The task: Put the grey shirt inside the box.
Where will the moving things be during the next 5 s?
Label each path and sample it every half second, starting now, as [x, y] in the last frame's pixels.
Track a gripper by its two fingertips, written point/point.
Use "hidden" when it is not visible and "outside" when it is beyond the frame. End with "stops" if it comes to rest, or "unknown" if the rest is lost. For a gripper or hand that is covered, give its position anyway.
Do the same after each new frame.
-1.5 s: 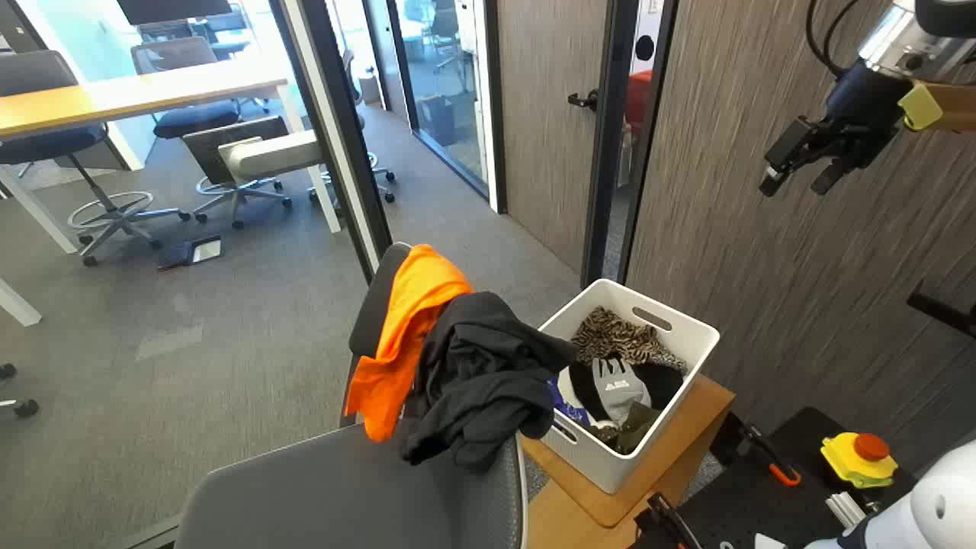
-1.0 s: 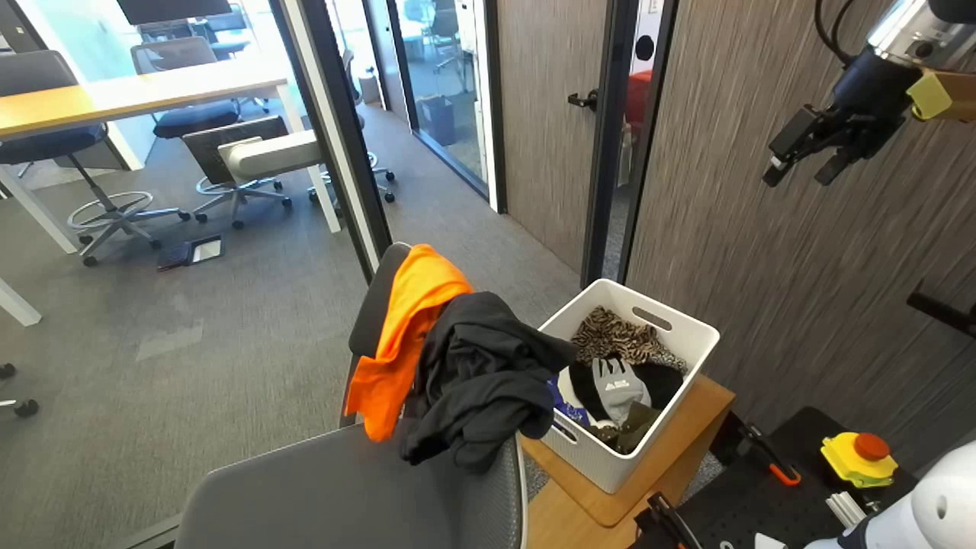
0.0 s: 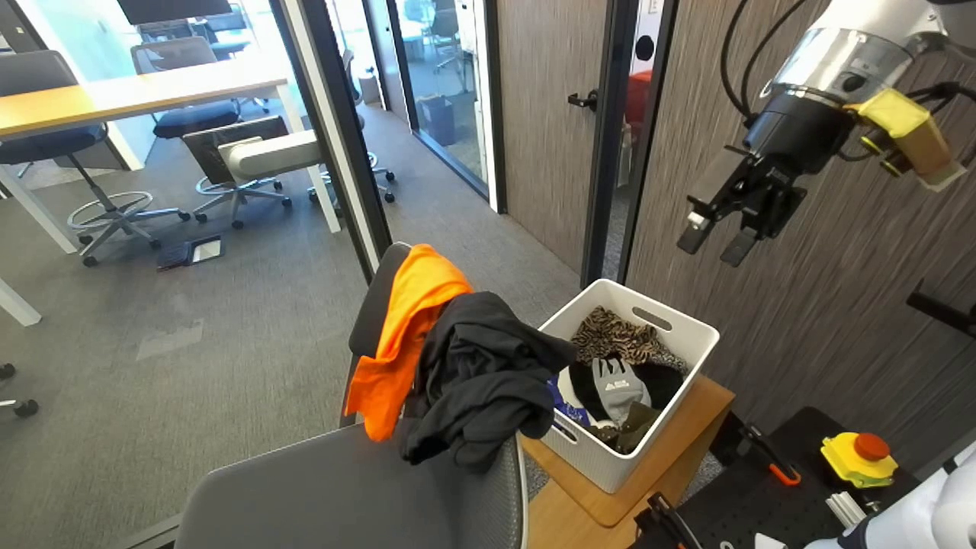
dark grey shirt: [480, 378] [480, 378] [480, 378] [480, 378] [480, 378] [479, 378] [475, 373] [467, 357] [479, 282] [545, 207] [594, 232]
orange cloth: [403, 335] [403, 335] [403, 335] [403, 335] [403, 335] [403, 335] [400, 334] [390, 329] [376, 324] [364, 320] [357, 318]
gripper: [726, 262]/[687, 250] [642, 308]/[596, 285] [579, 335]/[529, 303] [565, 367]/[510, 338] [552, 392]/[493, 367] [540, 396]/[482, 376] [507, 390]/[481, 381] [502, 368]/[481, 360] [514, 259]/[506, 252] [572, 144]/[566, 135] [606, 210]/[598, 207]

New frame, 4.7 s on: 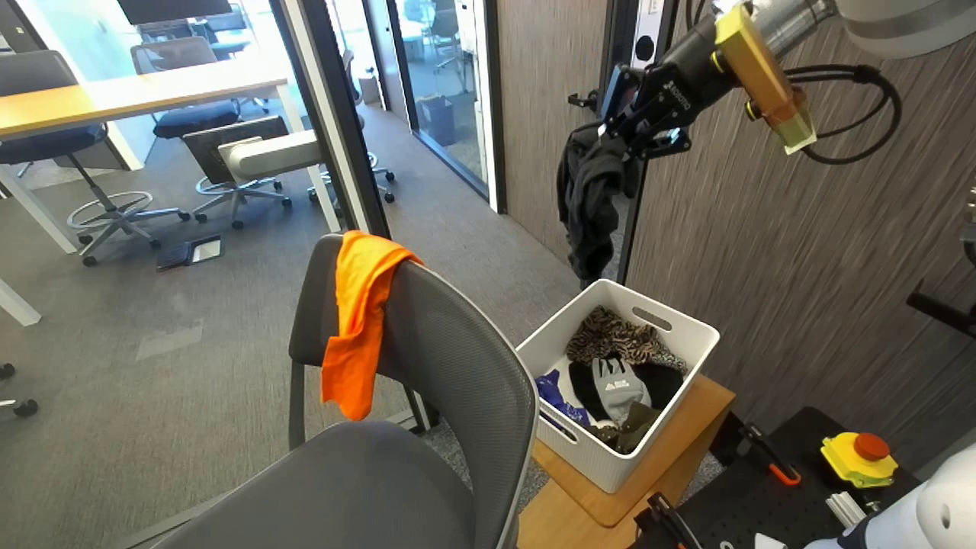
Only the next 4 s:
dark grey shirt: [593, 195] [595, 263] [592, 313] [598, 351] [596, 371] [590, 387] stops
gripper: [597, 165]/[590, 159] [605, 237]/[598, 236] [604, 287]/[597, 288] [610, 329]/[604, 331] [612, 343]/[598, 350] [627, 311]/[593, 329] [675, 258]/[635, 281] [753, 243]/[712, 272] [784, 257]/[743, 284]

